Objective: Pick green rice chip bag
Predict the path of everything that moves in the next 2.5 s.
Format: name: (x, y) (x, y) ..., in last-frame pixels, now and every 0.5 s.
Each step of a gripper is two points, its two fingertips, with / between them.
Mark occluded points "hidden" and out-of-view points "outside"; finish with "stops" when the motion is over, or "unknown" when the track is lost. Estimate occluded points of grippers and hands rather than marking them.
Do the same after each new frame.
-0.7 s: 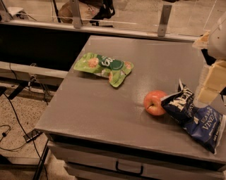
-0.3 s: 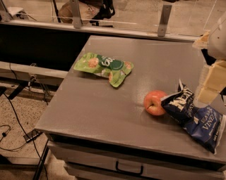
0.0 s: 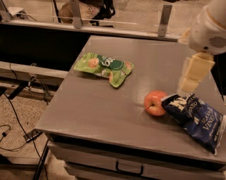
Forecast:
robot gripper: (183, 95)/(181, 86) (145, 78)/(144, 70) (117, 70)/(118, 63) (101, 70)/(103, 62) (98, 75)/(102, 66) (100, 70)/(103, 63)

